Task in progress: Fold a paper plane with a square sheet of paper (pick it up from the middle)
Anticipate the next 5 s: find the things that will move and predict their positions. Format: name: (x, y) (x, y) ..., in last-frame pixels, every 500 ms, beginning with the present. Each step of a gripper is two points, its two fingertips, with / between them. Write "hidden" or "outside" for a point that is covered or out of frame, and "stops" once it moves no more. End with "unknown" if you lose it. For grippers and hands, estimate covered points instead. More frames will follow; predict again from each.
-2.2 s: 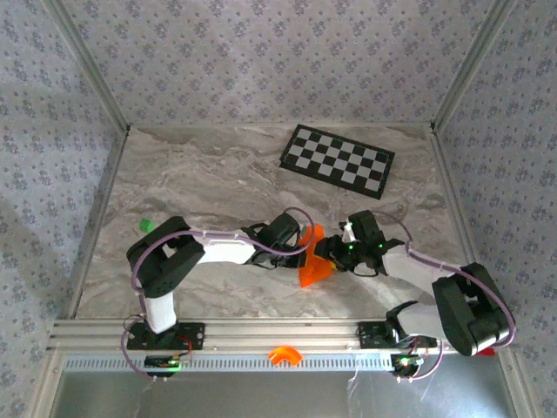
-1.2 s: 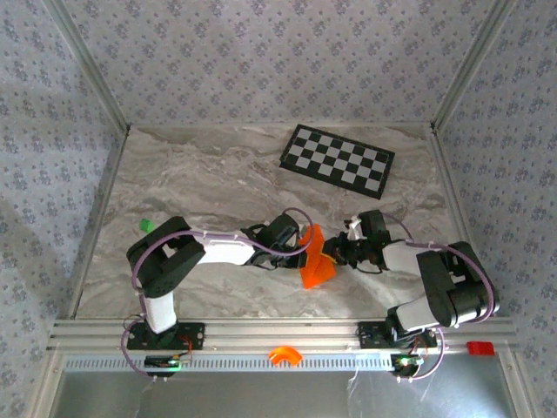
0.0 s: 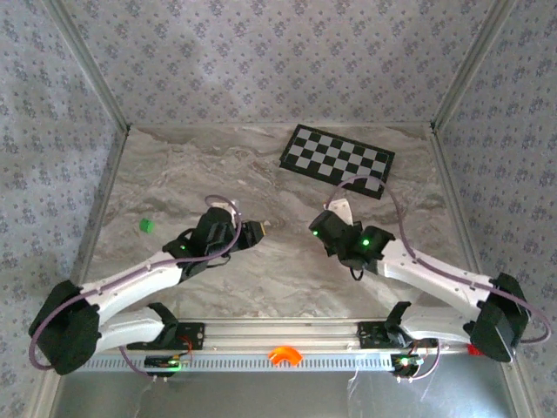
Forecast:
orange paper sheet: hidden (320, 247) (304, 252) (294, 254) stops
robot's left gripper: (252, 231)/(261, 228) (223, 236)/(235, 231) (214, 239)/(226, 233) (250, 249)/(261, 245) (270, 253)/(280, 250) (276, 255)/(285, 251) (280, 254)/(287, 251) (282, 253)/(284, 251) stops
robot's right gripper: (341, 231)/(342, 231) (315, 244)/(317, 244) (278, 252)/(289, 251) (309, 250)/(311, 250) (306, 256)/(306, 256) (307, 255)/(308, 255) (307, 255)/(308, 255) (307, 254)/(308, 255) (309, 245)/(317, 248) (297, 281)/(308, 266) (284, 284)/(295, 266)

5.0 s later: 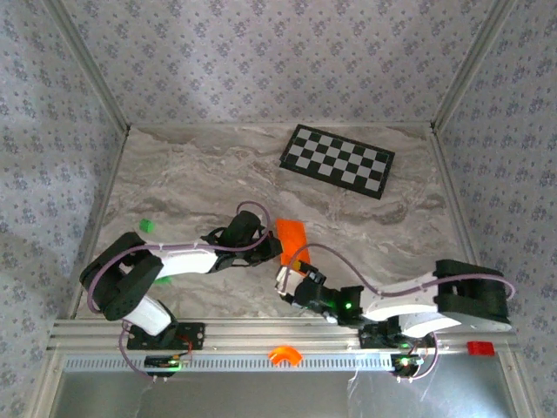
robot's left gripper: (282, 249)/(282, 249) (282, 249)/(282, 249) (282, 249)/(282, 249) (282, 249)/(282, 249) (282, 249)/(282, 249) (278, 251)/(284, 248) (259, 244)/(270, 238) (273, 230)/(275, 229) (285, 233)/(286, 233) stops
robot's right gripper: (285, 284)/(295, 266) (286, 277)/(295, 264) (289, 271)/(295, 262) (290, 271)/(294, 266) (291, 269)/(294, 265) (292, 270)/(292, 269) (287, 268)/(287, 268) (280, 269)/(281, 269) (281, 270)/(281, 270) (287, 265)/(287, 265) (290, 264)/(291, 264)

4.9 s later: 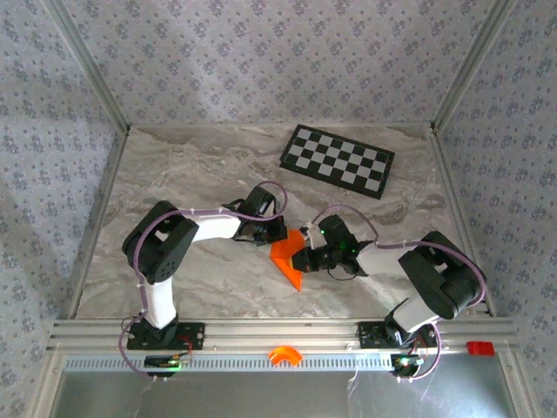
robot's left gripper: (285, 237)/(286, 237) (286, 237)/(286, 237) (286, 237)/(286, 237) (286, 237)/(286, 237) (284, 236)/(287, 235) (278, 236)/(279, 235) (281, 256)/(281, 256) (282, 257)/(282, 257) (279, 261)/(279, 261) (279, 258)/(281, 257) (278, 263)/(278, 263)

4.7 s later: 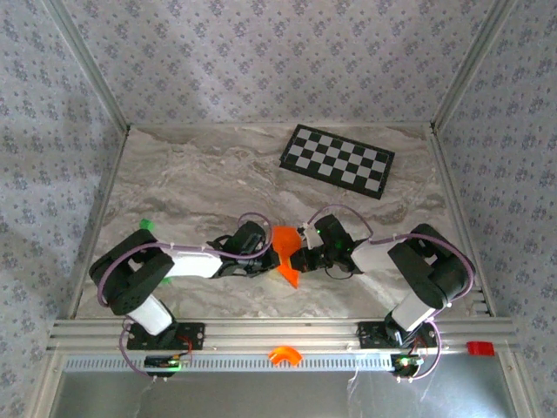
robot's right gripper: (289, 263)/(290, 263) (290, 262)/(293, 262) (294, 259)/(298, 258) (286, 277)/(287, 277) (294, 282)/(294, 282) (286, 279)/(286, 279) (295, 288)/(296, 288) (296, 279)/(296, 279) (290, 280)/(290, 280) stops

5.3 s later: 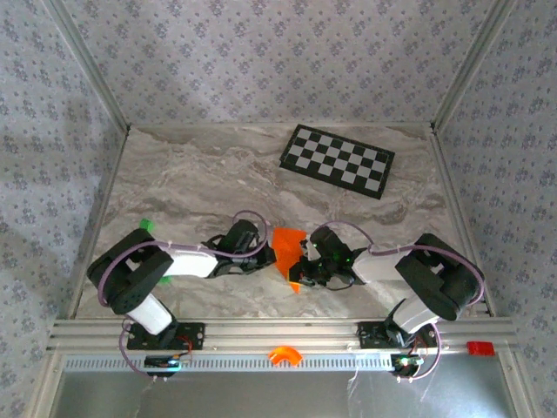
robot's left gripper: (274, 258)/(275, 258) (263, 251)/(263, 250) (281, 258)/(281, 258) (281, 259)/(282, 259) (281, 259)/(282, 259) (281, 258)/(282, 258) (281, 258)/(282, 258) (281, 258)/(282, 258) (281, 258)/(281, 258) (279, 259)/(279, 259) (271, 255)/(277, 252)
robot's right gripper: (289, 280)/(290, 280) (290, 280)/(290, 280) (293, 280)/(293, 280) (290, 278)/(290, 278) (294, 280)/(294, 280) (289, 268)/(289, 268) (287, 274)/(287, 274) (282, 268)/(283, 268) (296, 286)/(296, 286) (312, 280)/(318, 281) (302, 261)/(313, 264)

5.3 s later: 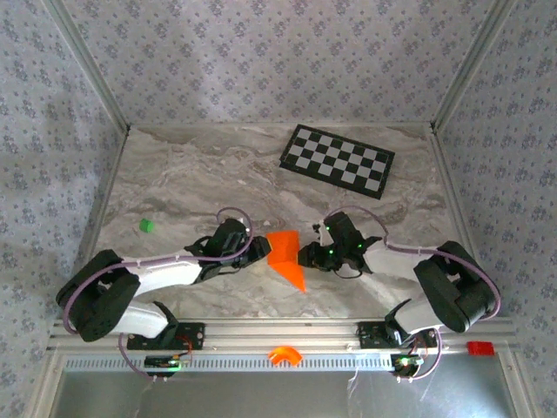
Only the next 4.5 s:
robot's left gripper: (261, 251)/(269, 247) (260, 251)/(270, 244) (265, 251)/(276, 243) (273, 249)/(282, 242) (280, 247)/(285, 243) (281, 243)/(281, 243) (268, 240)/(269, 240) (269, 243)/(272, 241) (273, 239)/(274, 238) (273, 240)/(274, 239)
robot's right gripper: (298, 261)/(305, 263) (300, 260)/(300, 260) (301, 254)/(301, 254) (303, 253)/(303, 253) (305, 253)/(305, 253) (307, 257)/(309, 258) (316, 243)/(325, 245) (322, 242)/(327, 244) (298, 269)/(305, 263) (289, 273)/(297, 262)

